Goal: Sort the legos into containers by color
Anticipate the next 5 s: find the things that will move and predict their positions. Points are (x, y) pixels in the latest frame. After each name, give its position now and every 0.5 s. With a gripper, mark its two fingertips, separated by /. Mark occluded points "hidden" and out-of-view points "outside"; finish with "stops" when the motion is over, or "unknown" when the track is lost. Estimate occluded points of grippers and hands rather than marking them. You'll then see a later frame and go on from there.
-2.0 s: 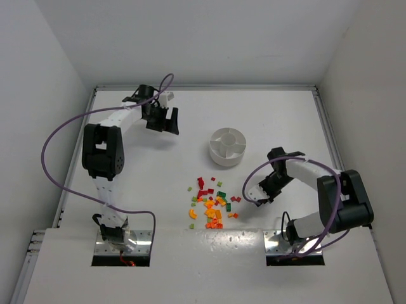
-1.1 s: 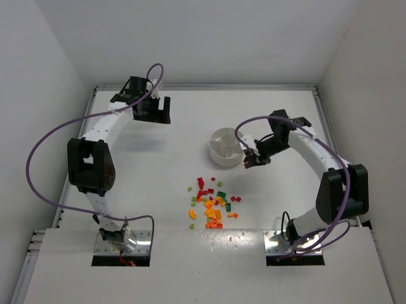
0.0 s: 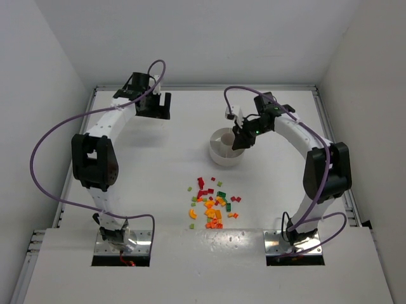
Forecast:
robot's left gripper: (151, 115)/(170, 118) (154, 115)/(172, 119) (185, 135)/(196, 149) (166, 124)/(182, 132) (155, 134)/(172, 139) (144, 134)/(162, 138) (142, 135)/(160, 138) (141, 139)/(159, 141) (141, 140)/(159, 142) stops
robot's right gripper: (233, 148)/(233, 145) (232, 149)/(234, 141) (246, 177)/(245, 171) (251, 194)/(248, 189) (250, 208)/(242, 199) (245, 216)/(236, 207) (244, 220)/(234, 212) (240, 220)/(232, 213) (236, 219)/(231, 215) (235, 218)/(233, 216) (228, 202)/(227, 199)

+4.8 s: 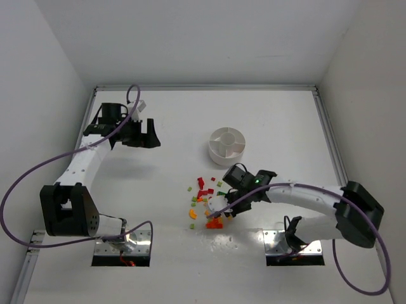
robot's left gripper: (142, 141)/(160, 144) (145, 137)/(162, 139) (146, 135)/(163, 136) (146, 134)/(163, 135) (146, 134)/(163, 135) (146, 134)/(163, 135) (147, 135)/(164, 136) (146, 136)/(163, 138) (146, 140)/(163, 141) stops
robot's right gripper: (233, 212)/(232, 209) (222, 176)/(223, 173) (226, 149)/(228, 146) (231, 149)/(233, 147) (229, 150)/(236, 144) (220, 183)/(222, 169) (212, 208)/(210, 200) (200, 205)/(198, 195) (202, 204)/(201, 196) (204, 206)/(203, 198) (199, 203)/(198, 194)

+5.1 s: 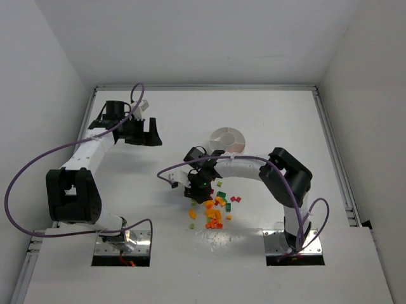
robot's left gripper: (145, 141)/(161, 143) (142, 142)/(159, 143) (142, 142)/(159, 143) (143, 142)/(159, 143) (144, 142)/(160, 143) (144, 142)/(160, 143) (145, 136)/(162, 138) (148, 135)/(165, 137) stops
robot's right gripper: (199, 202)/(198, 194) (197, 205)/(196, 198) (196, 203)/(195, 196) (196, 203)/(196, 196) (198, 202)/(198, 198) (200, 198)/(200, 196) (201, 168)/(202, 167) (221, 153)/(222, 152) (228, 149)/(229, 148) (229, 151)/(230, 148) (231, 203)/(230, 200)

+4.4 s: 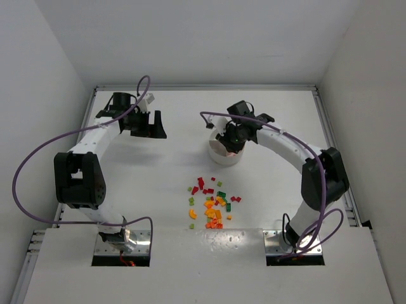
orange lego brick: (214, 222) (214, 223) (214, 224) (208, 224) (202, 224) (197, 224) stops
square orange lego: (219, 226) (219, 226) (219, 226) (214, 225) (207, 223) (203, 222) stops
curved orange lego: (210, 225) (210, 225) (210, 225) (204, 224) (197, 223) (193, 222) stops
robot's left gripper: (150, 135)/(167, 136) (151, 135)/(167, 137) (150, 138)/(166, 141) (147, 141)/(164, 144) (144, 140)/(161, 142) (141, 139)/(158, 141) stops
robot's right gripper: (229, 150)/(230, 146) (228, 191)/(227, 188) (228, 224)/(227, 222) (225, 229)/(224, 227) (202, 212)/(201, 210) (194, 193)/(195, 188) (210, 209)/(209, 201) (209, 212)/(207, 202) (206, 217)/(203, 209) (204, 222)/(201, 214) (203, 222)/(200, 217)

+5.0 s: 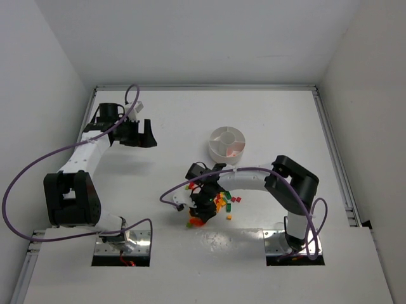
orange lego brick: (197, 222) hidden hidden hidden hidden (232, 154) stops
robot's right gripper: (203, 222)/(200, 216) (202, 220)/(201, 218) (210, 207)/(209, 206) (212, 153)/(212, 151) (229, 148)/(229, 147) (232, 152)/(233, 146) (212, 190)/(212, 185) (204, 218)/(203, 208) (202, 225)/(200, 215) (201, 221)/(201, 214) (205, 218)/(204, 215)

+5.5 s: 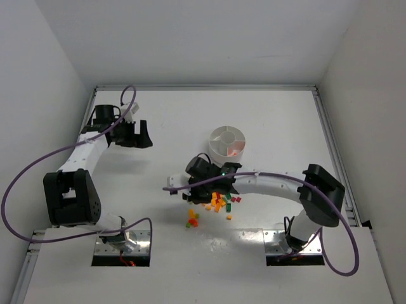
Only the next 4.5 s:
robot's right gripper: (195, 201)/(195, 198) (223, 154)/(225, 152) (232, 150)/(233, 148) (234, 150)/(238, 144) (215, 171)/(215, 167) (214, 233)/(209, 225) (206, 233)/(203, 226) (199, 230)/(196, 222) (193, 217)/(190, 208) (193, 221)/(188, 209)

